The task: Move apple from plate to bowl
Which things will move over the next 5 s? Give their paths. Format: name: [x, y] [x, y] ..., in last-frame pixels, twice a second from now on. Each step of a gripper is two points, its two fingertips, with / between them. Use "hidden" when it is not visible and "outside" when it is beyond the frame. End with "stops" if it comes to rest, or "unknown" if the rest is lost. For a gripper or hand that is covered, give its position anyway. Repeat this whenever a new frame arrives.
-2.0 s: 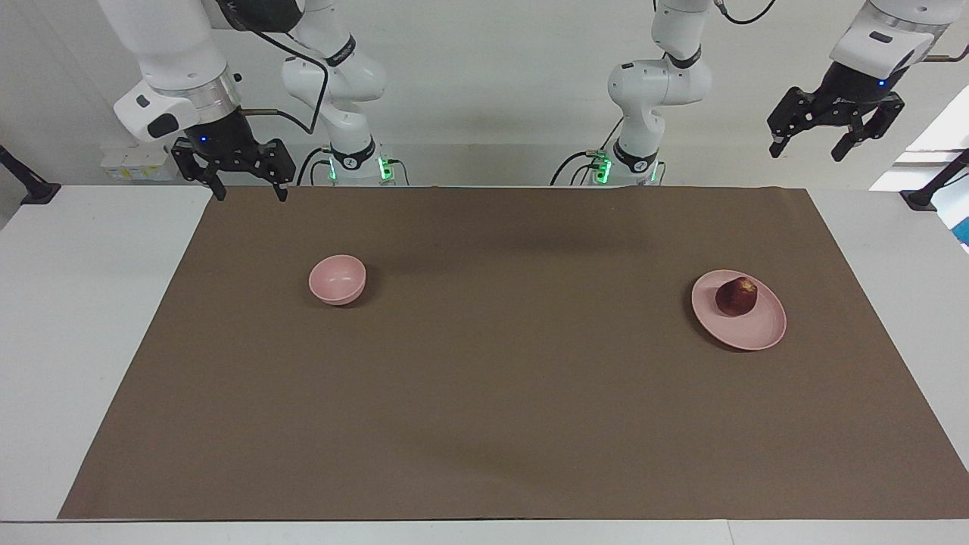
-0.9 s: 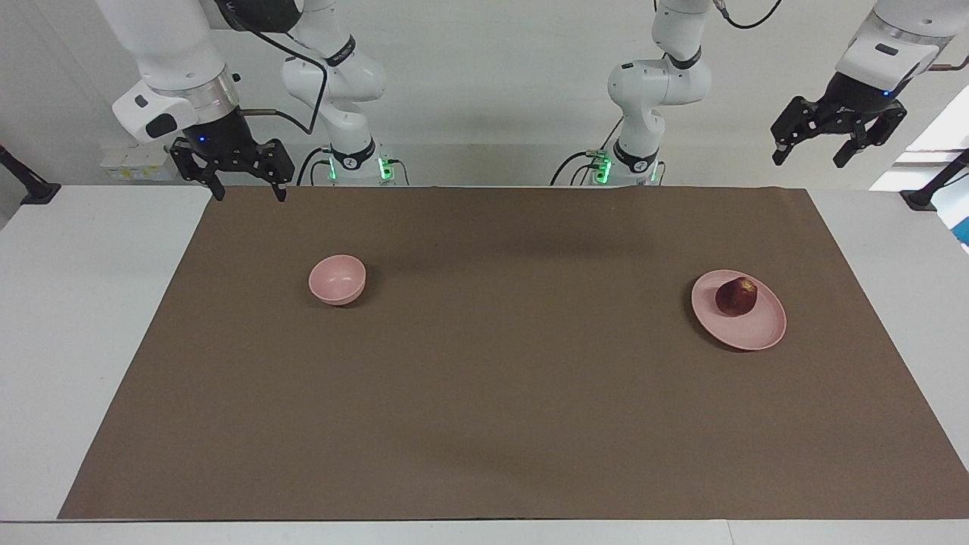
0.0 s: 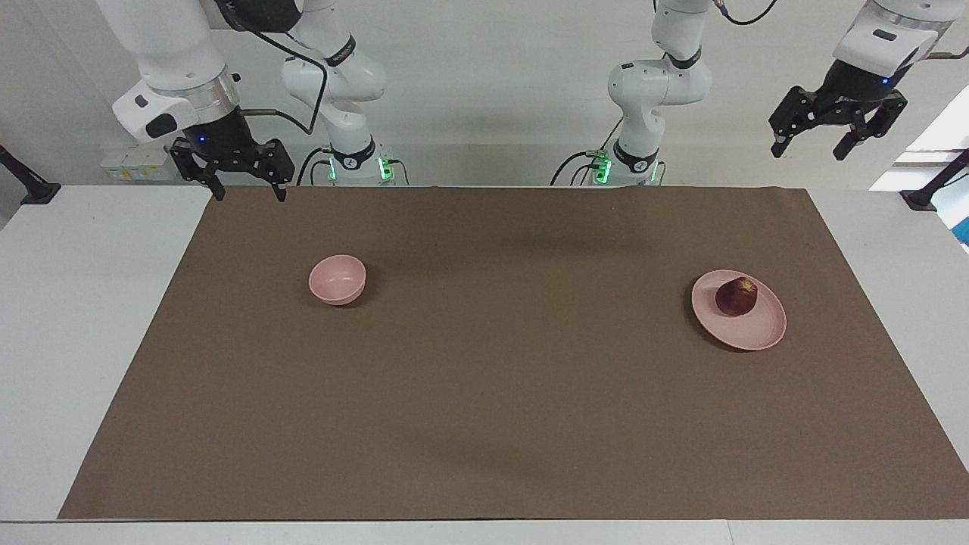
dark red apple: [736, 297] [736, 297] [736, 297] [736, 297] [736, 297] [737, 297] [739, 297] [742, 297] [615, 294] [583, 289] [535, 274]
robot's left gripper: [779, 154]/[837, 155] [781, 185]/[837, 186] [770, 248]/[818, 247] [740, 280]/[783, 278] [722, 301]/[762, 299] [726, 304]/[754, 302] [731, 305]/[758, 304] [702, 302]/[729, 303] [610, 294]/[632, 300] [533, 276]/[552, 286] [513, 266]/[532, 277]
robot's right gripper: [224, 196]/[281, 197] [224, 196]/[281, 197] [224, 196]/[281, 197] [224, 196]/[281, 197] [224, 196]/[281, 197] [224, 196]/[281, 197] [239, 197]/[294, 196] [319, 206]/[366, 210] [397, 221]/[433, 236] [461, 239]/[486, 266] [479, 255]/[498, 286]

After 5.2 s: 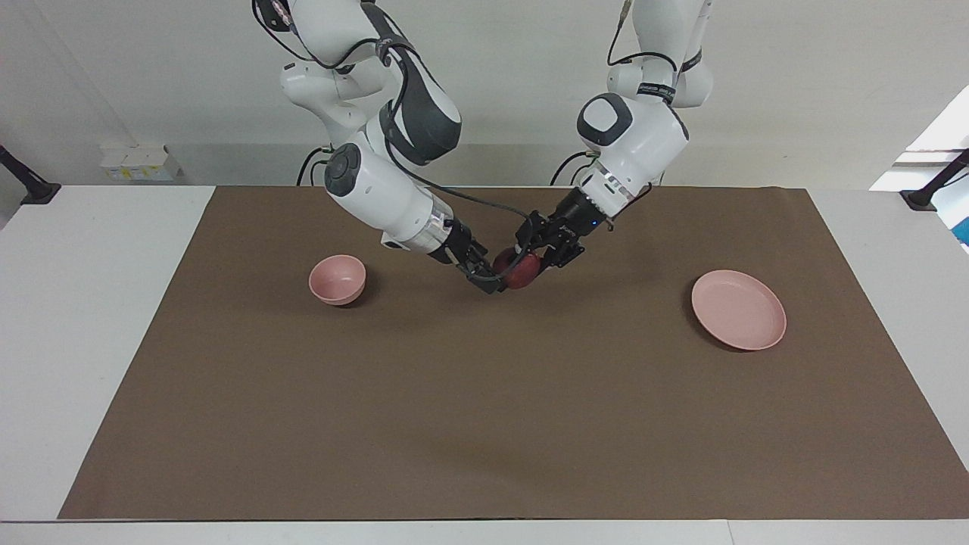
dark red apple: [516, 268] [507, 258] [504, 254] [504, 253] [491, 250] [454, 247] [394, 251] [353, 262] [343, 274] [334, 279] [330, 279]
robot's left gripper: [509, 264]/[528, 275] [497, 252]/[516, 266] [496, 251]/[515, 264] [496, 250]/[516, 265] [501, 246]/[529, 267] [514, 259]/[543, 278] [586, 277]/[626, 293] [676, 258]/[729, 268] [727, 222]/[783, 229] [757, 207]/[814, 210] [756, 196]/[812, 200]
robot's right gripper: [485, 254]/[504, 285] [487, 258]/[505, 286] [493, 263]/[504, 282] [493, 262]/[504, 281] [488, 259]/[500, 278] [441, 260]/[455, 277] [379, 274]/[400, 285] [332, 285]/[355, 292] [330, 293]/[352, 296] [306, 286]/[346, 291] [265, 280]/[313, 281]

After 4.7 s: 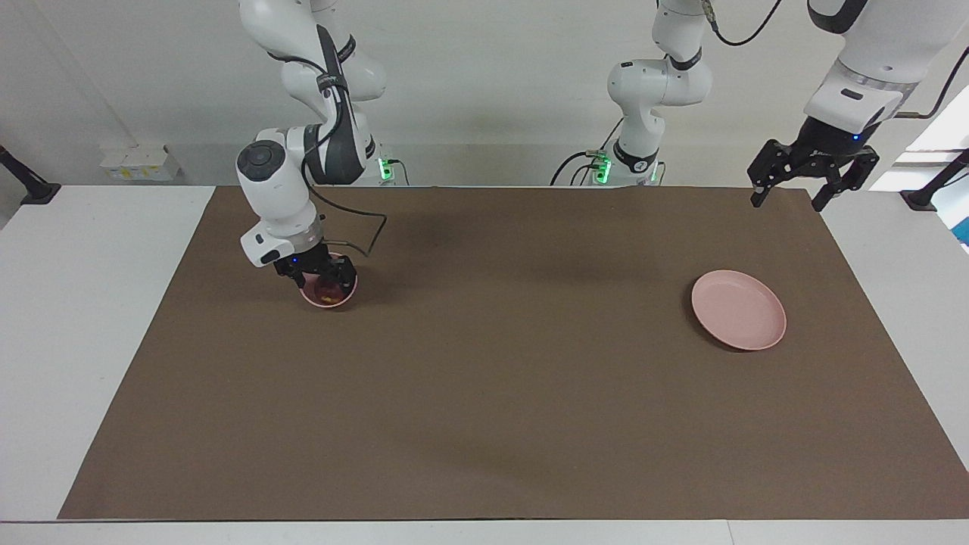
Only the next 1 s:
robot's right gripper: [289, 282]/[333, 285] [245, 266]/[297, 267] [232, 211]/[287, 211]

